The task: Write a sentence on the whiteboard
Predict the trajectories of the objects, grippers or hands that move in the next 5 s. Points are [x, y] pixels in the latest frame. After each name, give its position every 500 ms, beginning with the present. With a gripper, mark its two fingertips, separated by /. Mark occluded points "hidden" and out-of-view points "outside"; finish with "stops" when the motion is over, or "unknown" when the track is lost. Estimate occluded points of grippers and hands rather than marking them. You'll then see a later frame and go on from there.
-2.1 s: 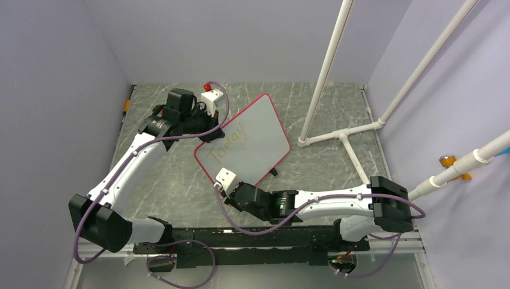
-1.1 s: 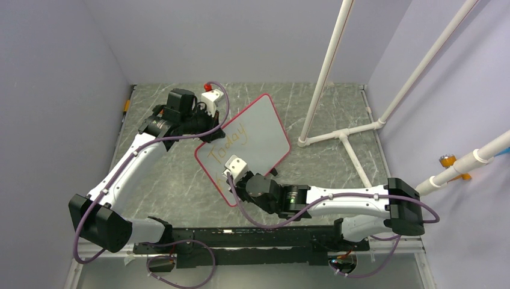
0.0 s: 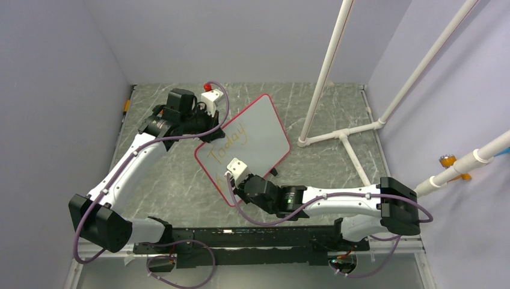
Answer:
white marker: [236, 184] [236, 186] [233, 183] [231, 181] [235, 178] [241, 175] stops
robot's right gripper: [234, 183]/[236, 181] [235, 185]/[237, 183] [232, 182]/[234, 180] [231, 179]/[233, 177] [232, 174]/[234, 172] [235, 169]/[237, 167] [243, 170]/[245, 168] stops

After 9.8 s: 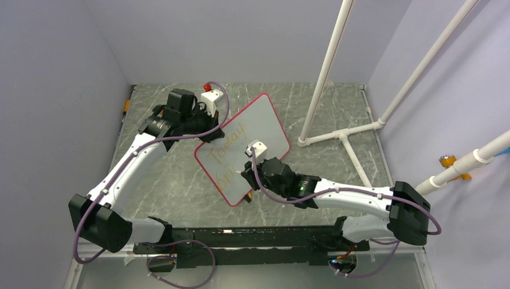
white marker: [245, 174] [243, 170] [243, 168] [244, 168] [247, 170] [249, 168] [249, 162] stops
robot's right gripper: [242, 172]/[244, 171] [240, 169]/[242, 168] [240, 166]/[242, 164] [241, 165]/[243, 164] [245, 169]/[247, 168] [247, 167]/[249, 165] [247, 159]/[249, 158] [245, 159]/[247, 158] [243, 161]/[245, 159] [244, 165]/[246, 163] [247, 161]/[249, 160]

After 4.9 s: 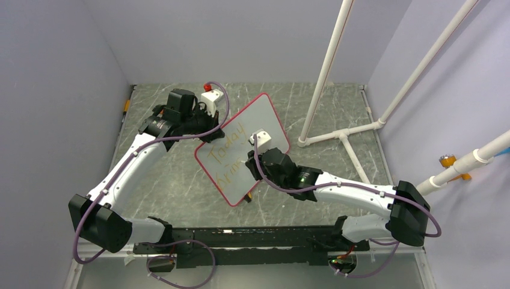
white marker: [249, 164] [247, 161] [251, 167] [254, 172] [247, 171] [253, 159] [263, 157] [267, 157] [263, 157] [258, 156] [255, 154]
robot's right gripper: [247, 162]/[249, 161] [245, 158]/[247, 157] [249, 165]/[251, 164] [252, 172]/[254, 171] [245, 172]/[247, 171] [252, 155]/[254, 153] [266, 154]/[268, 153] [267, 156]/[269, 155] [262, 154]/[263, 153] [255, 155]/[257, 154] [252, 152]/[254, 151]

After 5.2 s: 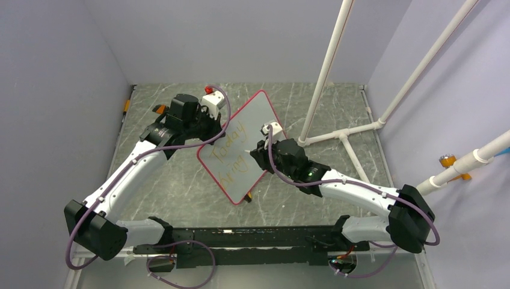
white marker: [254, 153] [253, 153] [253, 158] [256, 159] [257, 160] [256, 162] [258, 159] [264, 150] [267, 143] [263, 141] [260, 143]
robot's right gripper: [251, 152]/[253, 151] [250, 152]/[252, 151] [250, 157]/[251, 155] [253, 157]/[255, 156] [256, 158]/[258, 157] [254, 161]/[256, 159] [257, 153]/[259, 152] [267, 145]/[269, 144] [265, 141]/[267, 140] [261, 139]/[263, 138] [257, 141]/[258, 140]

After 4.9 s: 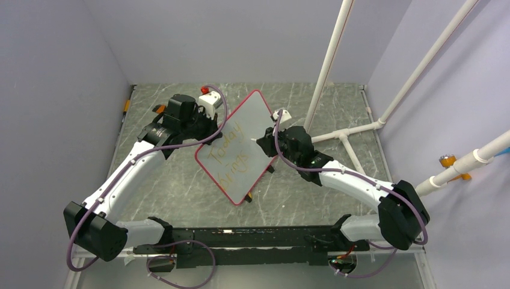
white marker: [260, 142] [261, 147] [262, 146] [262, 140] [263, 142] [266, 149] [263, 155] [261, 155] [264, 147] [266, 141] [264, 141]
robot's right gripper: [257, 141]/[259, 140] [257, 147]/[259, 146] [261, 145]/[263, 144] [260, 138]/[262, 137] [260, 140]/[262, 139] [263, 147]/[265, 146] [264, 155]/[266, 154] [253, 150]/[255, 149] [263, 137]/[265, 136] stops

